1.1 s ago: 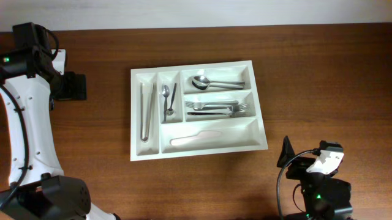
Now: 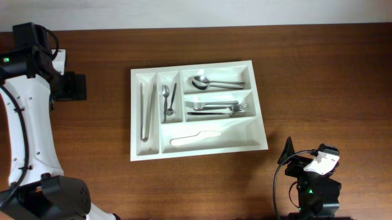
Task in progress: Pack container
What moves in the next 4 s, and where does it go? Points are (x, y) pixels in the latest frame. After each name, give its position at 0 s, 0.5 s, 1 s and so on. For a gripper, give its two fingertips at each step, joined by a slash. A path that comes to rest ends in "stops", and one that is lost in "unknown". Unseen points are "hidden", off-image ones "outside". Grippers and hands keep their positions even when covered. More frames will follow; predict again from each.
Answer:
robot's left gripper: (44, 96)/(81, 94) (44, 96)/(81, 94) (42, 89)/(87, 89) (76, 111)/(116, 112) (93, 137)/(128, 137) (97, 140)/(131, 141) stops

